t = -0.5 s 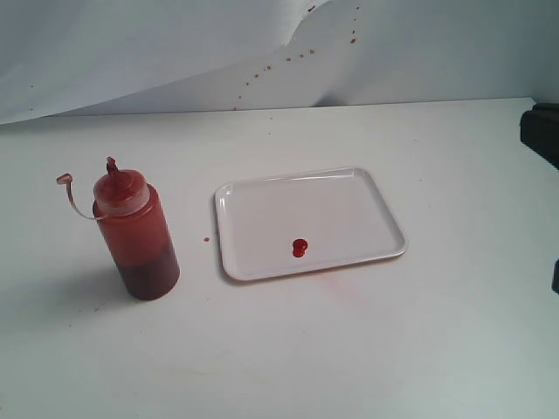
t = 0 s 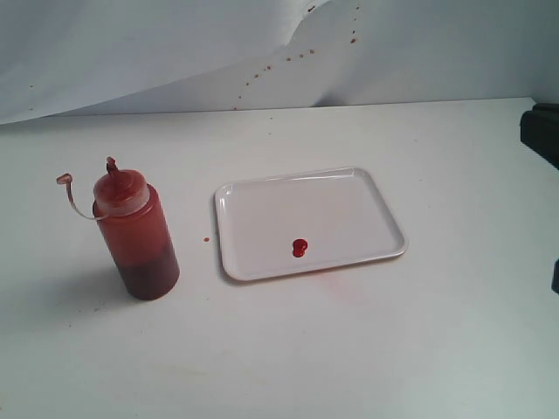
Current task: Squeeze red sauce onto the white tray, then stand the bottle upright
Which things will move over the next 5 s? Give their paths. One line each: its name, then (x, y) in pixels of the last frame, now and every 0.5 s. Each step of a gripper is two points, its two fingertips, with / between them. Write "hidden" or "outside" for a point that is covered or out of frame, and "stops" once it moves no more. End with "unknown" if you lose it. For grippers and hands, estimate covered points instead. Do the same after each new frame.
robot's right gripper: (523, 122)/(523, 122) (524, 121)/(524, 121) outside outside outside outside outside outside stops

